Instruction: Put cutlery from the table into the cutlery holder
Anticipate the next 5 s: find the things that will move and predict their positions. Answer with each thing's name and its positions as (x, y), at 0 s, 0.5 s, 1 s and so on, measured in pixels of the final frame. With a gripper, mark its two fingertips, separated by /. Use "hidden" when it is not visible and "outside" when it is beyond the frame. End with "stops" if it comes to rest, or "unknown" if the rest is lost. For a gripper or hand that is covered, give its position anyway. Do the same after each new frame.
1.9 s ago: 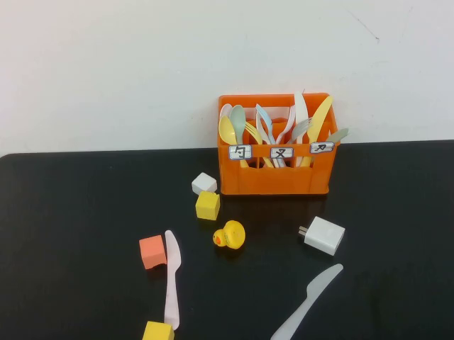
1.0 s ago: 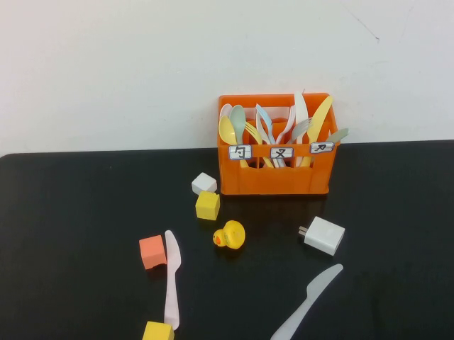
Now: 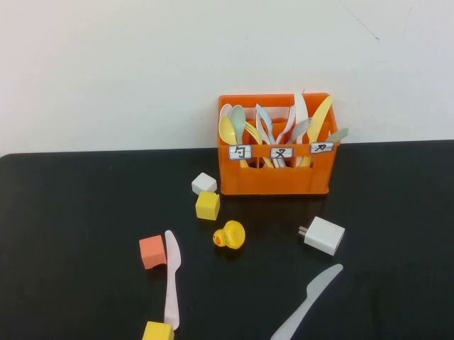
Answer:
pink plastic knife: (172, 279) (172, 279) (172, 279) (172, 279) (172, 279) (172, 279) (172, 279) (173, 279) (174, 279) (175, 275) (175, 256)
robot's left gripper: outside outside outside (58, 290)/(58, 290) (159, 272)/(159, 272) (171, 285)/(178, 283) (171, 284)/(197, 279) (169, 294)/(194, 290) (177, 295)/(185, 293) (178, 290)/(186, 289) (182, 275)/(190, 273)

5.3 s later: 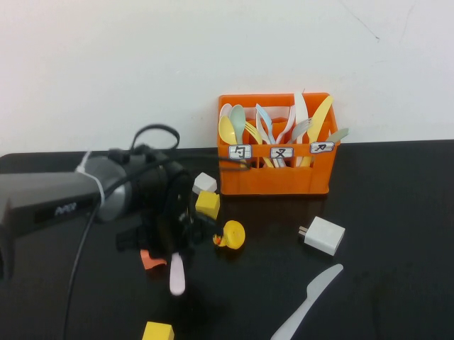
pink plastic knife: (176, 244) (180, 161) (223, 90) (272, 20) (295, 28) (315, 42) (325, 68) (330, 90) (322, 112) (316, 130) (316, 130)
robot's left gripper: (180, 257)/(188, 255) (184, 170)/(193, 168) (231, 71)/(239, 67) (282, 21)/(290, 17) (315, 30)/(323, 29) (322, 60)/(329, 59) (340, 80)/(347, 81) (338, 101)/(345, 102) (322, 108)/(342, 112) (316, 64)/(318, 64) (211, 56)/(211, 56)

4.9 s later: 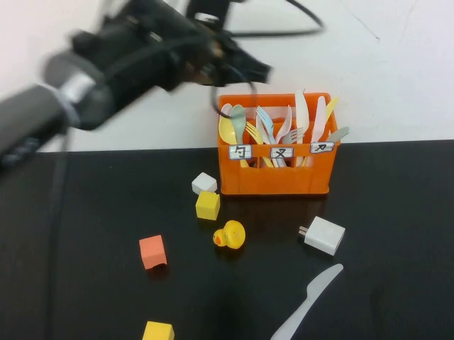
grey plastic knife: (307, 302) (307, 302) (307, 302) (307, 302) (307, 302) (307, 302) (303, 302) (292, 301) (318, 303) (344, 304) (356, 306)
robot's left gripper: (237, 60)/(237, 60) (123, 94)/(123, 94) (41, 229)/(41, 229) (43, 269)/(43, 269) stops
robot's right gripper: outside outside (409, 267)/(409, 267) (289, 295)/(289, 295) (274, 324)/(274, 324) (282, 325)/(282, 325) (277, 316)/(277, 316) (267, 324)/(267, 324) outside (345, 295)/(345, 295) (388, 330)/(388, 330)

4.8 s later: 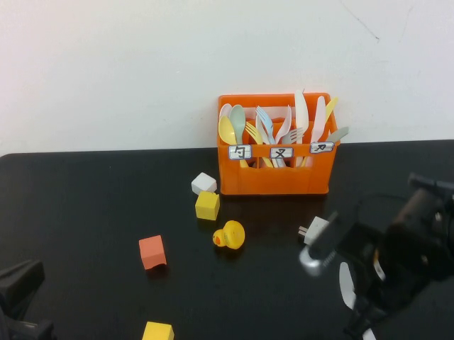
grey plastic knife: (356, 306) (355, 306) (358, 309) (355, 308) (352, 308) (350, 308) (350, 310) (357, 281) (320, 187) (323, 114) (324, 71)
robot's right gripper: (369, 303)/(369, 303) (365, 329)/(380, 320) outside/(390, 332) outside/(383, 330) outside/(381, 334) (361, 339)/(370, 336) (360, 337)/(369, 333) (355, 293)/(365, 289) (302, 207)/(311, 202) (323, 124)/(332, 121) (316, 97)/(325, 95)

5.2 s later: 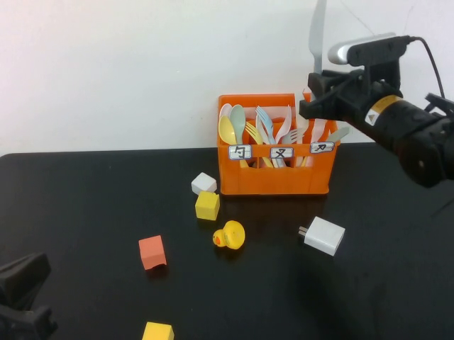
pink plastic knife: (316, 130) (315, 130) (311, 130) (307, 129) stops
grey plastic knife: (317, 58) (316, 82) (318, 109) (321, 129) stops
robot's left gripper: (45, 263)/(45, 263) (45, 263)/(45, 263) (45, 263)/(45, 263) (45, 265)/(45, 265) (45, 265)/(45, 265) (49, 268)/(50, 268) (54, 264)/(54, 264) (54, 267)/(54, 267) (51, 281)/(51, 281) (43, 285)/(43, 285) outside
robot's right gripper: (312, 79)/(320, 77) (315, 99)/(323, 96) (311, 103)/(325, 100) (313, 85)/(323, 82) (364, 47)/(365, 46) (449, 159)/(450, 158) outside outside stops

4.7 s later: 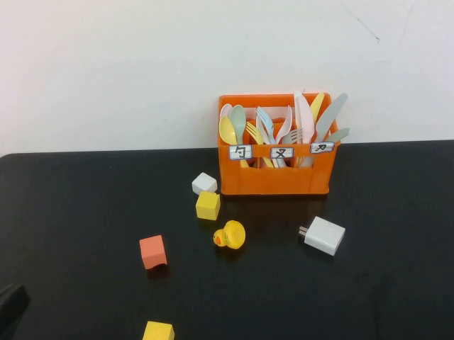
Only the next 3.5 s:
robot's left gripper: (22, 294)/(22, 294) outside outside stops

